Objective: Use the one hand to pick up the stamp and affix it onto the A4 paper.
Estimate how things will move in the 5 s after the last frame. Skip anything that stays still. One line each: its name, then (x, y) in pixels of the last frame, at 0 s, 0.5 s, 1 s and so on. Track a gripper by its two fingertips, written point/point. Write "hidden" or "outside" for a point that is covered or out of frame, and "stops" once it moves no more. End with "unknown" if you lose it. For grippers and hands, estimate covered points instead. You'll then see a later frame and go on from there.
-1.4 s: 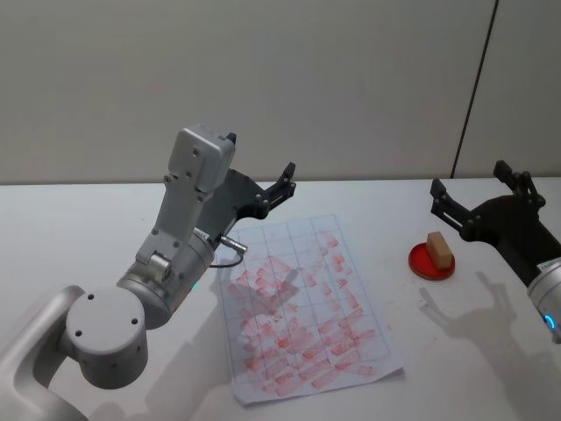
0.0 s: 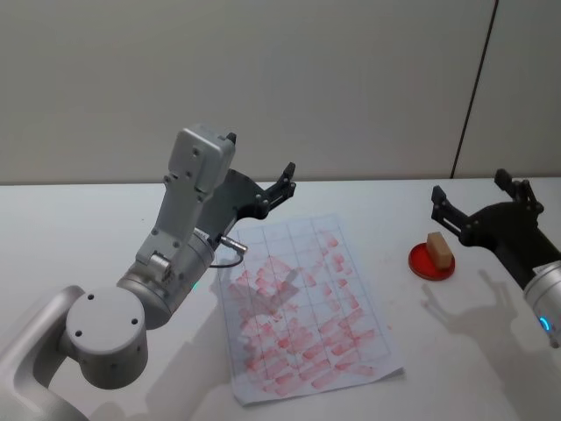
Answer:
wooden stamp: (439, 251) (439, 251) (439, 251) (439, 251) (439, 251) (441, 249) (433, 232) (393, 231) (356, 257) (343, 265) (344, 265)
robot's right gripper: (436, 195)/(495, 179) (440, 225)/(496, 212) (437, 248)/(490, 235) (426, 253)/(475, 240) (429, 256)/(456, 248) (436, 256)/(448, 253) (431, 239)/(442, 236) (388, 236)/(399, 231) (351, 267)/(361, 262) (339, 277)/(349, 272) (341, 279)/(351, 274)

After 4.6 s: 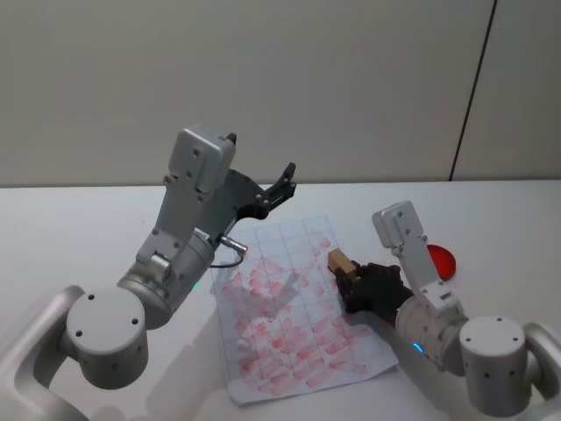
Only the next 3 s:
wooden stamp: (342, 266) (345, 265) (366, 222) (413, 199) (444, 227) (445, 240) (446, 251)
gridded paper with red marks: (295, 310) (295, 307) (302, 299) stops
robot's right gripper: (339, 278)/(349, 273) (343, 277)/(353, 272) (360, 234)/(371, 229) (409, 210)/(421, 207) (438, 235)/(450, 232) (443, 250)/(455, 247) (428, 252)/(458, 244)

